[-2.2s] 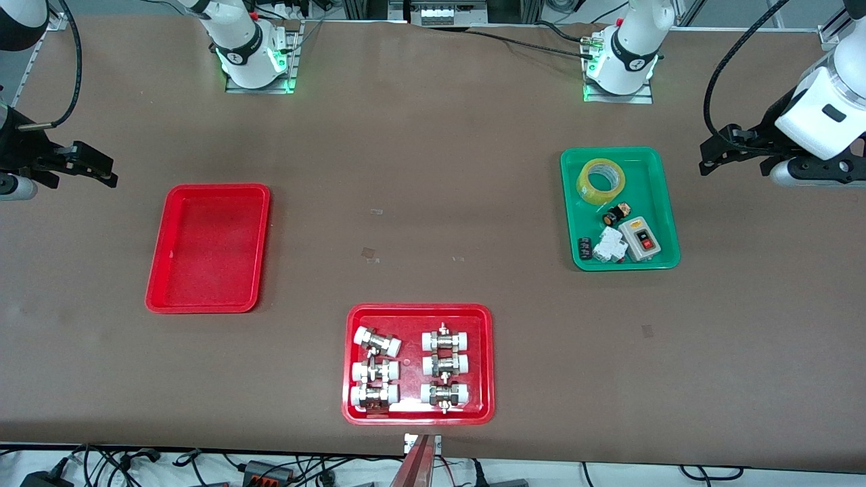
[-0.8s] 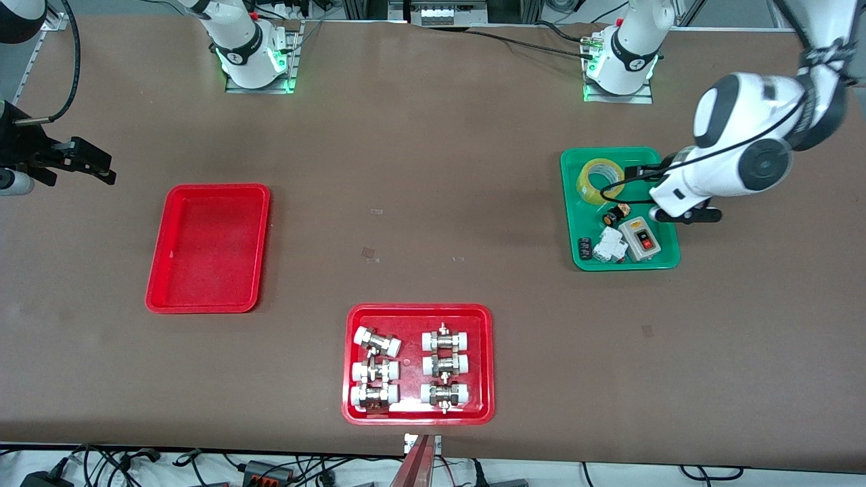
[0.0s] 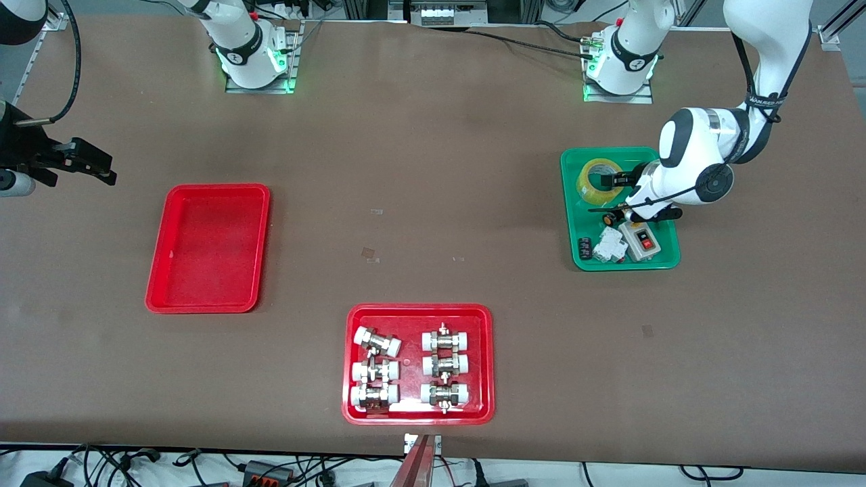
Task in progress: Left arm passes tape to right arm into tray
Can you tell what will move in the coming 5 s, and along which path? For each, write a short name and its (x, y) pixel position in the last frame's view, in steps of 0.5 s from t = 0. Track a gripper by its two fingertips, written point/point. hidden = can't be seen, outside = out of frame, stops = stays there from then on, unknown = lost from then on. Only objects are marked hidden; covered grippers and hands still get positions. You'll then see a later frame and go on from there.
yellow tape roll: (601, 180) (600, 179) (604, 179) (581, 170) (493, 128) (436, 121) (427, 131) (432, 135) stops
robot's left gripper: (605, 179)/(636, 176) (612, 177)/(623, 176) (615, 175)/(622, 175) (613, 176)/(621, 177) (508, 124)/(517, 126) (447, 119)/(455, 120) (446, 128)/(454, 128) stops
robot's right gripper: (57, 182)/(111, 181) (57, 183)/(112, 182) (57, 183)/(111, 182) (57, 183)/(111, 182) (77, 191)/(127, 189) (152, 191)/(196, 181) (252, 177)/(286, 156) (342, 163)/(379, 149) (389, 147)/(429, 132) (388, 144)/(428, 128) (390, 140)/(431, 123)

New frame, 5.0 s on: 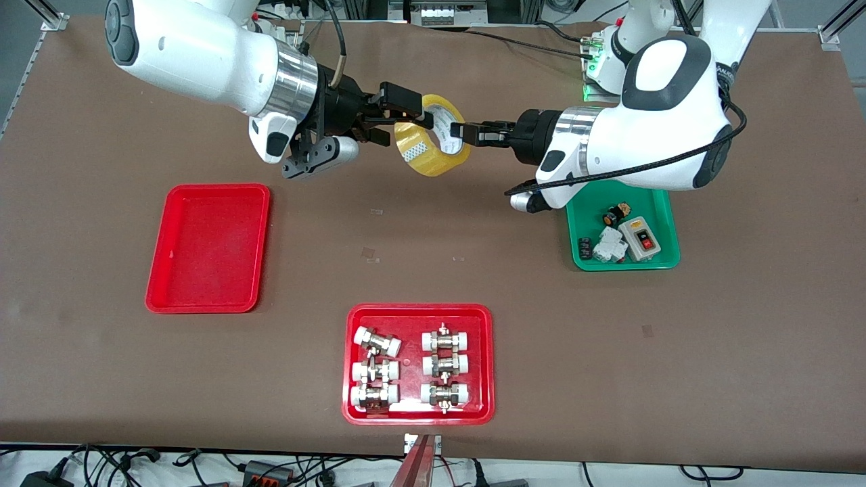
yellow tape roll: (434, 135) (434, 135) (434, 135) (434, 137) (395, 180) (309, 228) (234, 251) (205, 258) stops
robot's left gripper: (451, 130)/(459, 129) (452, 131)/(460, 130) (453, 131)/(461, 130) (461, 128)/(479, 127) (566, 168)/(600, 162) (644, 184)/(688, 193) (692, 139)/(746, 151) (714, 148)/(772, 157) (731, 145)/(789, 145) (731, 160)/(788, 159) (730, 161)/(786, 160)
robot's right gripper: (390, 140)/(431, 123) (403, 134)/(436, 120) (410, 132)/(434, 122) (409, 133)/(433, 123) (379, 168)/(400, 163) (258, 243)/(270, 251) (196, 254)/(203, 260) (188, 252)/(191, 254) (198, 248)/(203, 249) (200, 246)/(211, 246) (178, 256)/(203, 249)

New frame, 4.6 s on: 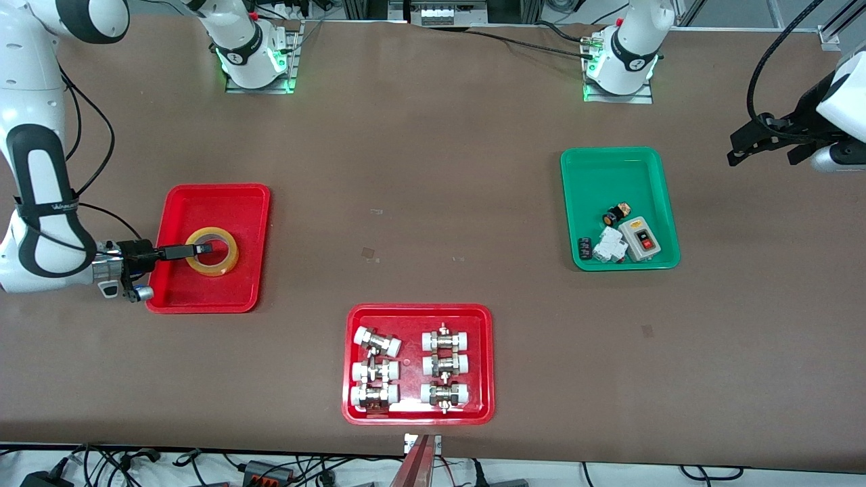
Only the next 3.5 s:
robot's left gripper: (731, 161)/(787, 160) (730, 161)/(786, 160) (731, 161)/(787, 160) (731, 161)/(787, 160) (731, 161)/(787, 160) (731, 161)/(787, 160) (735, 162)/(791, 160) (752, 162)/(809, 160)
robot's right gripper: (197, 248)/(211, 247) (165, 252)/(192, 245) (106, 232)/(149, 229) (60, 220)/(112, 218) (45, 239)/(101, 238) (38, 232)/(95, 232) (55, 203)/(108, 203) (57, 192)/(110, 191)

